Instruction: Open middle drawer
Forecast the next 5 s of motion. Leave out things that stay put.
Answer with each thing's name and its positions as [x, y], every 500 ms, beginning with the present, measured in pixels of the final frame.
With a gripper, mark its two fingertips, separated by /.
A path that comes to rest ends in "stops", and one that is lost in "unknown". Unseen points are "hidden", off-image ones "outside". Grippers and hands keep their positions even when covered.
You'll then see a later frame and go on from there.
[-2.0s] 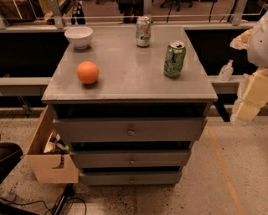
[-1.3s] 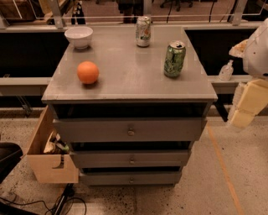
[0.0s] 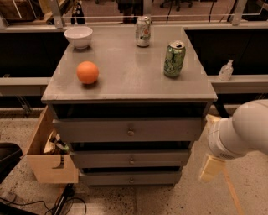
robot gripper: [208, 117]/[203, 179] [202, 122]/[196, 182] [196, 127]/[190, 185] [181, 140]/[176, 200] [167, 155]/[167, 213] [160, 156]/[161, 212] [154, 155]/[156, 207] [155, 156]/[155, 205] [156, 155]/[157, 203] [159, 151]/[161, 197] [159, 148]/[163, 193]

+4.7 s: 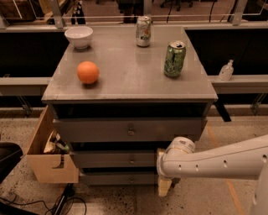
robot gripper: [159, 149]/[162, 195] [159, 148]/[163, 192] [159, 148]/[163, 187] [159, 149]/[161, 182] [159, 151]/[161, 173] [160, 152]/[161, 167] stops

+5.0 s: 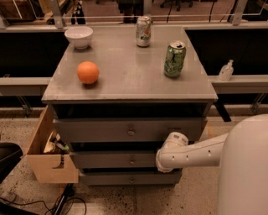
robot gripper: [160, 153]/[161, 167] [160, 153]/[161, 167] [159, 151]/[161, 173] [159, 149]/[161, 181] [160, 147]/[162, 189] [161, 142]/[165, 183] [162, 142]/[167, 182] [163, 145]/[167, 182] [162, 149]/[165, 175] [163, 154]/[164, 166] [163, 156]/[164, 164]

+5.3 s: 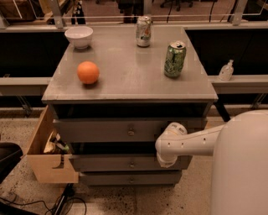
robot gripper: [163, 156]/[164, 164] [163, 156]/[164, 164] [163, 156]/[164, 164] [163, 156]/[164, 164] [163, 156]/[164, 164] [163, 156]/[164, 164] [163, 155]/[164, 167] [163, 148]/[167, 181] [163, 146]/[168, 186] [163, 150]/[166, 179] [163, 155]/[164, 170]

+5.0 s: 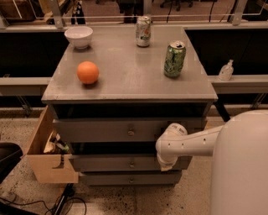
robot gripper: [163, 155]/[164, 170] [163, 156]/[164, 168] [163, 157]/[164, 165] [163, 157]/[164, 165] [163, 155]/[165, 170] [163, 152]/[166, 178] [163, 145]/[167, 184] [164, 147]/[167, 182] [165, 149]/[168, 178] [167, 152]/[168, 171] [168, 155]/[169, 165]

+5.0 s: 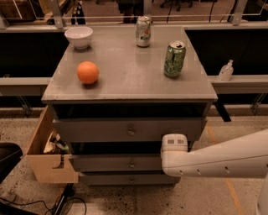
robot gripper: [168, 155]/[169, 165] [170, 154]/[171, 163] [172, 153]/[172, 161] [173, 153]/[173, 160] stops

